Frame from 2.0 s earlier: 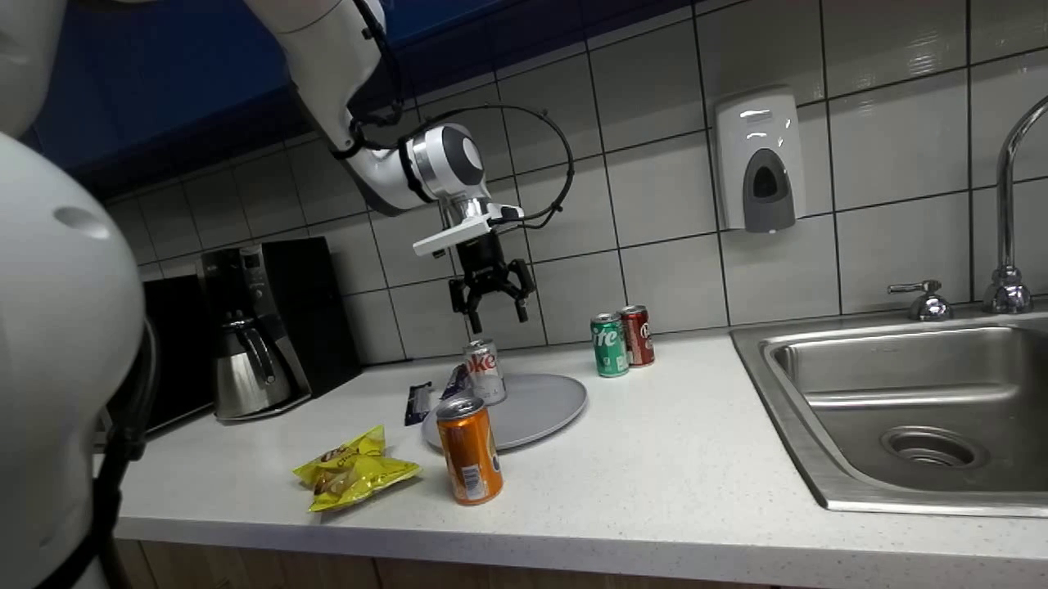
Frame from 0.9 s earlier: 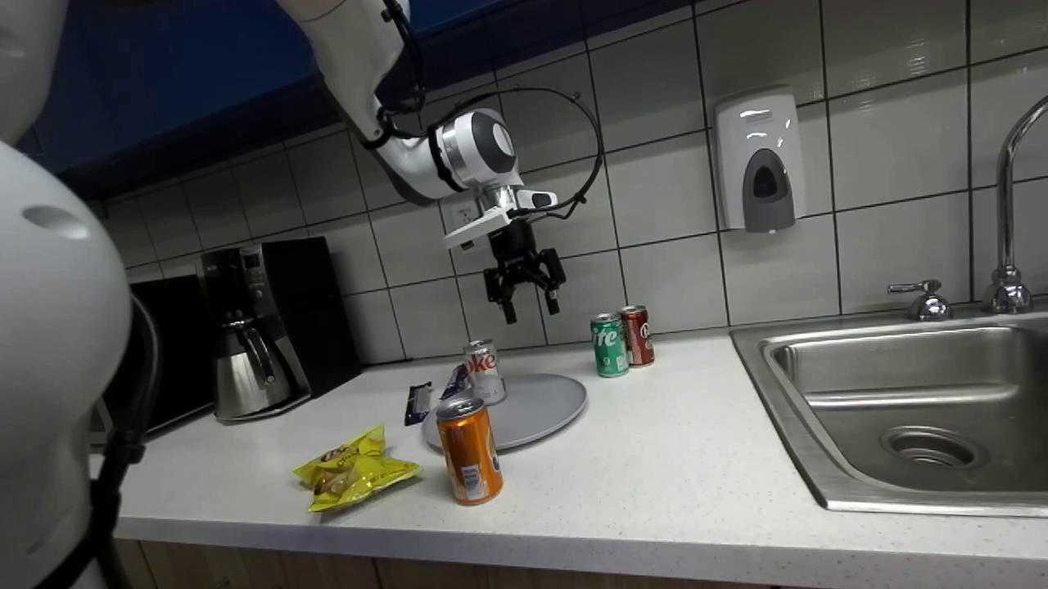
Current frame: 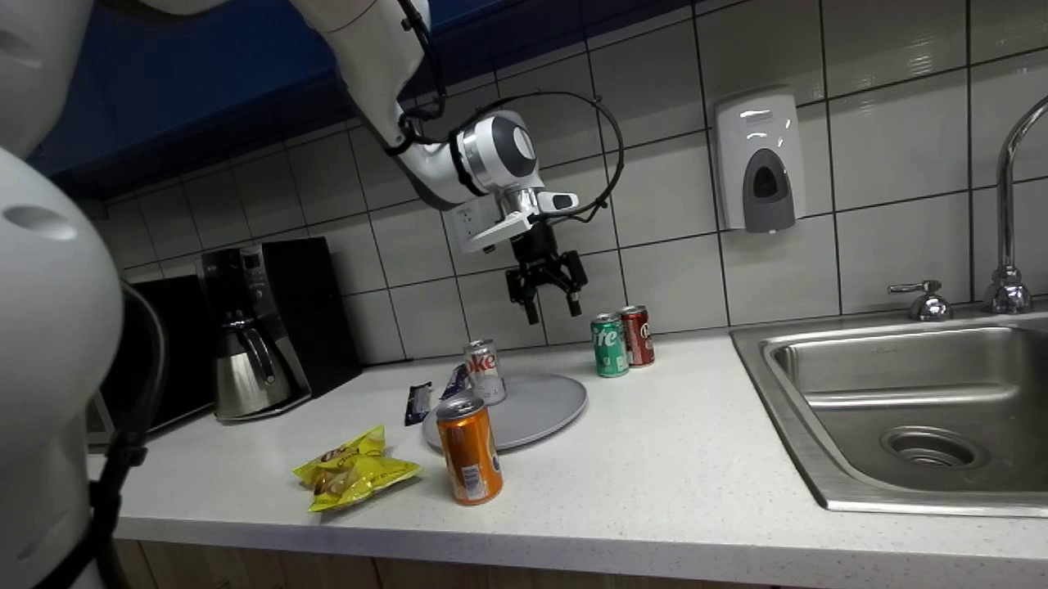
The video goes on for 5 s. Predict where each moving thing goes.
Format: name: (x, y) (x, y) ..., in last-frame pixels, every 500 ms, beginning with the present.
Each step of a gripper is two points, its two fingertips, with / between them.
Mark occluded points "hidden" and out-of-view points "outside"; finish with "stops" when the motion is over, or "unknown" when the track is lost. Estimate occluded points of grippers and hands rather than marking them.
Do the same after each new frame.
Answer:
green Sprite can: (609, 345) (609, 345) (609, 345) (609, 345) (609, 345) (609, 345) (609, 345) (609, 345) (608, 345) (592, 342) (580, 335)
gripper: (577, 316)/(536, 324) (601, 319)/(561, 322) (601, 318)/(563, 317) (610, 316)/(573, 315) (618, 324)/(582, 322) (620, 326)/(584, 323) (626, 329)/(590, 326) (623, 333)/(598, 331) (622, 333)/(598, 331) (606, 328)/(583, 327) (593, 321)/(569, 320)

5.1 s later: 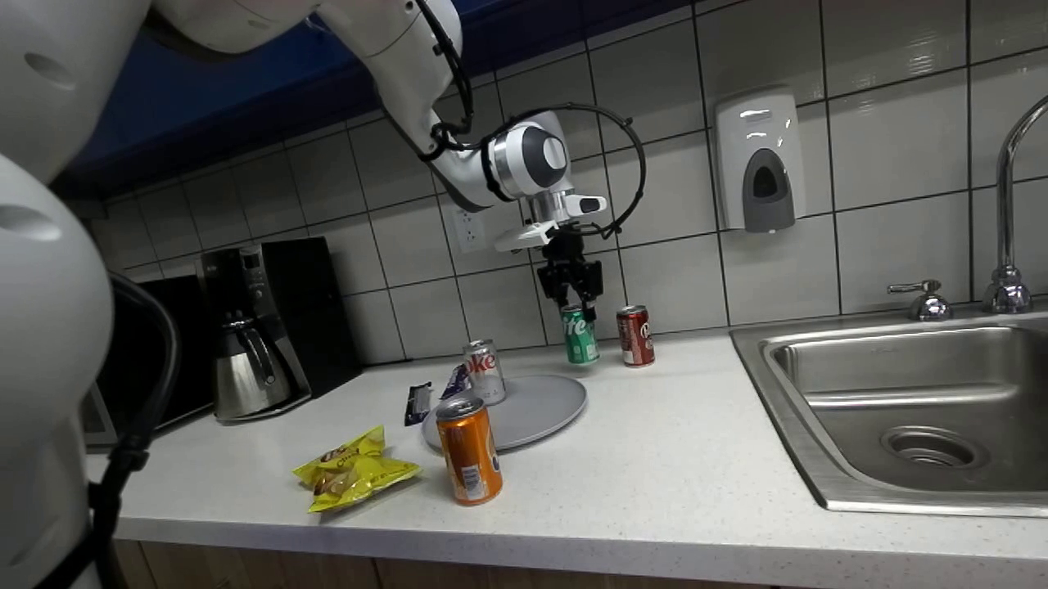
green Sprite can: (578, 334) (567, 339) (549, 342) (540, 349) (532, 357) (528, 362) stops
gripper: (591, 321)/(568, 320) (580, 324)/(556, 325) (561, 326)/(536, 328) (548, 332)/(524, 334) (544, 340)/(519, 342) (540, 346)/(516, 347) (542, 344)/(513, 346) (546, 337)/(509, 339) (563, 324)/(528, 326) (580, 315)/(546, 316) (580, 315)/(547, 316)

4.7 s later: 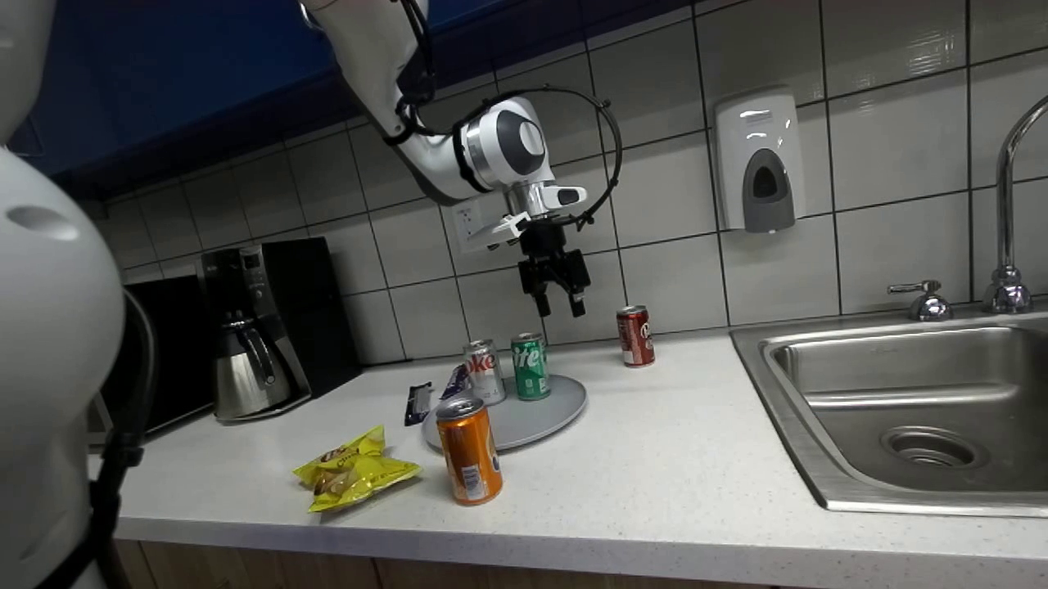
gripper: (580, 315)/(546, 316) (580, 315)/(547, 316) (581, 318)/(547, 318) (590, 316)/(556, 317) (605, 311)/(572, 311) (615, 305)/(581, 304) (631, 301)/(598, 298) (643, 302)/(610, 297) (649, 306)/(615, 301) (650, 316)/(616, 311) (649, 319)/(618, 315)

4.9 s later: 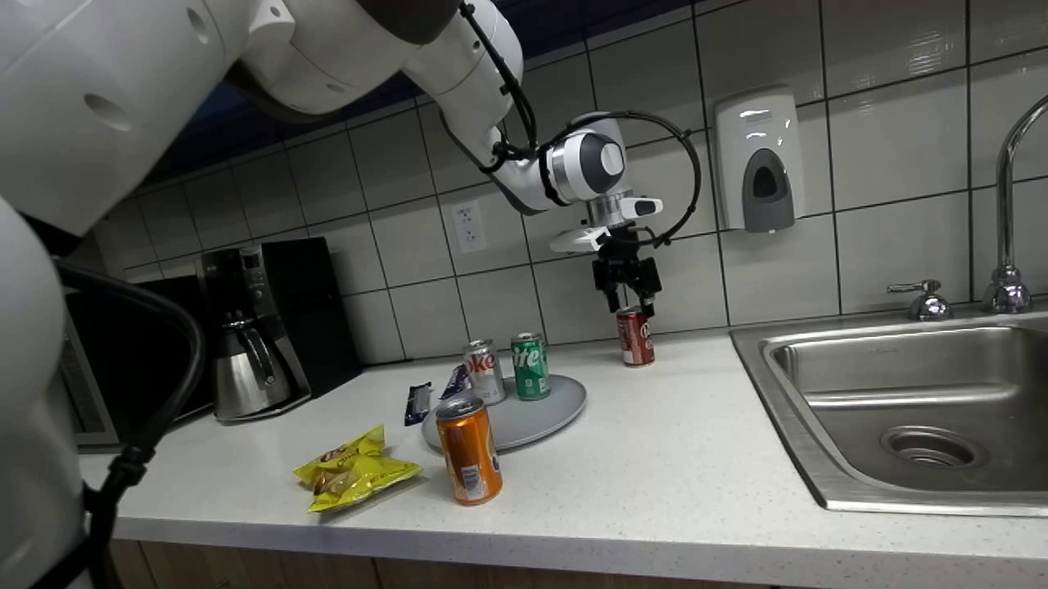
dark red soda can: (635, 335) (633, 333) (630, 331) (622, 329) (609, 327) (597, 329) (587, 335) (574, 341) (558, 348) (548, 357) (545, 365)
gripper: (650, 318)/(616, 313) (645, 321)/(622, 318) (643, 320)/(620, 317) (632, 310)/(609, 309) (618, 310)/(595, 309) (607, 311)/(583, 310) (598, 315)/(573, 315) (585, 320)/(559, 320) (565, 326)/(539, 326) (559, 333)/(531, 335) (558, 340)/(526, 343)

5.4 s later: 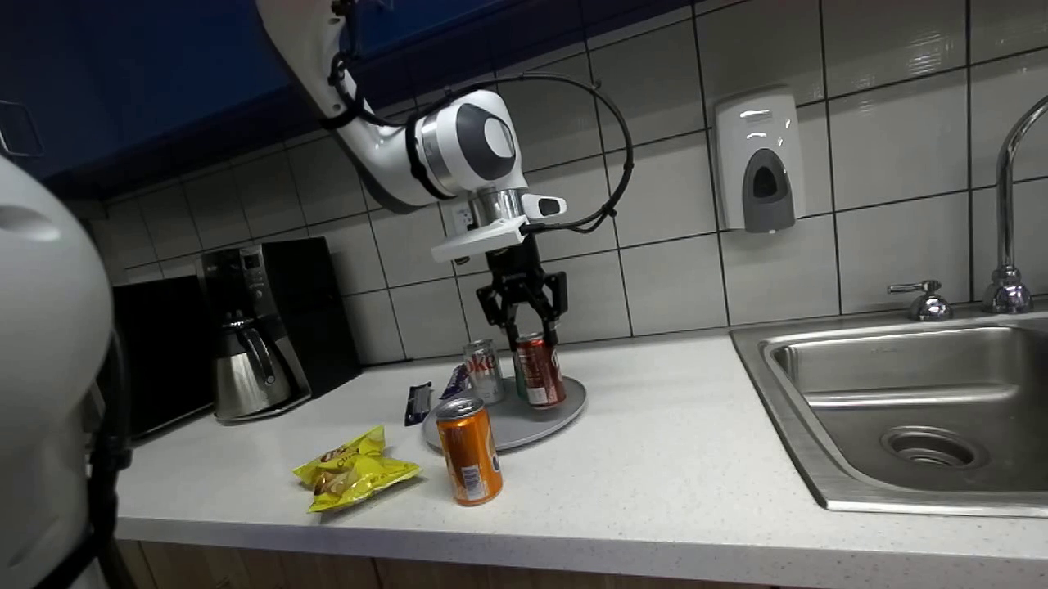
gripper: (552, 346)/(518, 349) (552, 355)/(518, 359) (557, 353)/(512, 358) (559, 339)/(507, 346) (549, 328)/(497, 335) (546, 328)/(494, 335) (546, 329)/(494, 336) (536, 329)/(484, 336) (510, 333)/(456, 341) (496, 348)/(439, 357) (488, 365)/(427, 375)

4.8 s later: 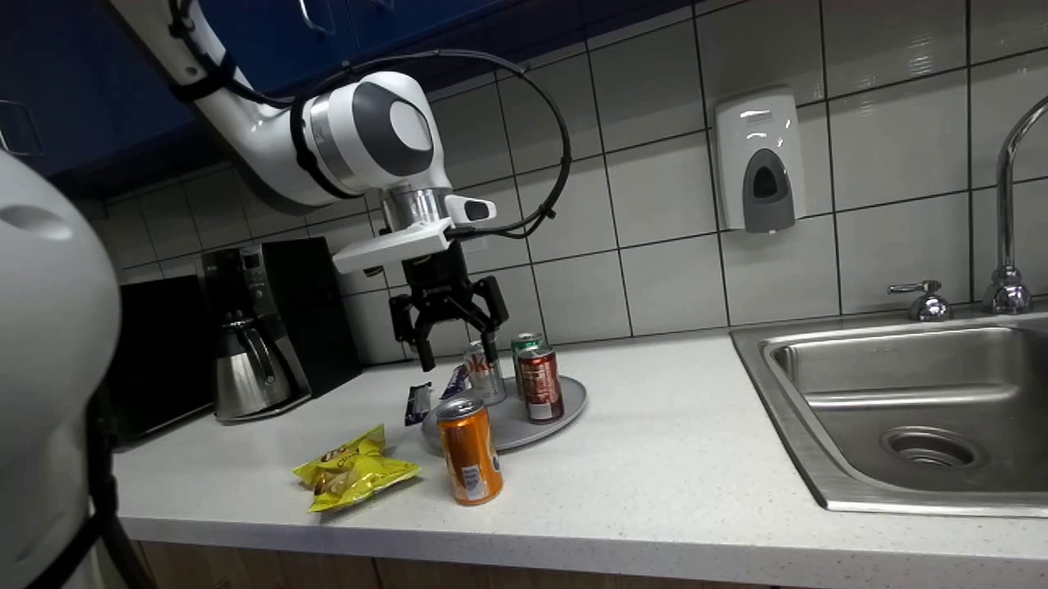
orange soda can: (468, 450) (468, 450) (468, 450) (468, 450) (468, 450) (469, 450) (470, 450) (471, 437) (472, 408) (477, 379) (483, 363)
gripper: (491, 360)/(431, 369) (486, 370)/(423, 379) (489, 376)/(424, 384) (492, 390)/(426, 395) (490, 402)/(423, 407) (492, 417)/(425, 422) (485, 429)/(439, 431) (483, 427)/(438, 430) (480, 395)/(436, 400) (489, 358)/(448, 364) (498, 341)/(459, 347)

